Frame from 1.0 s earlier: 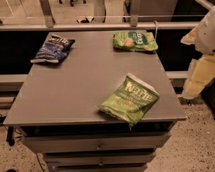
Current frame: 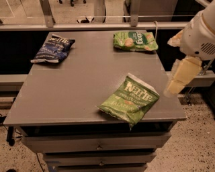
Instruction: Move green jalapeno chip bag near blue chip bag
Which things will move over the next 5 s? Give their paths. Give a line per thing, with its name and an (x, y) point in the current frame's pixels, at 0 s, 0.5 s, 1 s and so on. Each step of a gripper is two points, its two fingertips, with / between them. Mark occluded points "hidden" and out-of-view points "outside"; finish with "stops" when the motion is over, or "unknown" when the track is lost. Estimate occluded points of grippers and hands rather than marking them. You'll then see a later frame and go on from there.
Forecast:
green jalapeno chip bag: (129, 100) (129, 100) (129, 100) (129, 100) (129, 100) (126, 100) (123, 99) (121, 85) (120, 71) (116, 67) (99, 57)
robot gripper: (168, 95)/(169, 43) (148, 104)/(153, 57) (128, 113)/(136, 72) (122, 121)/(131, 84) (118, 120)/(123, 98) (117, 114)/(121, 99) (116, 107)/(118, 100) (115, 90)/(117, 83) (114, 73)/(115, 66) (111, 69)/(112, 62) (95, 58)/(96, 51)

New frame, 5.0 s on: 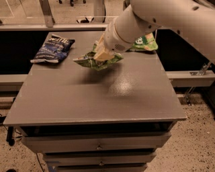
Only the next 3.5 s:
green jalapeno chip bag: (99, 57) (87, 51) (82, 50) (80, 51) (78, 51) (78, 52) stops
robot gripper: (95, 58)/(96, 51) (84, 52)/(85, 45) (79, 50)/(79, 44) (76, 51)/(77, 44) (74, 51)/(75, 45) (79, 58)/(79, 37) (83, 65)/(83, 28) (86, 69)/(86, 23)

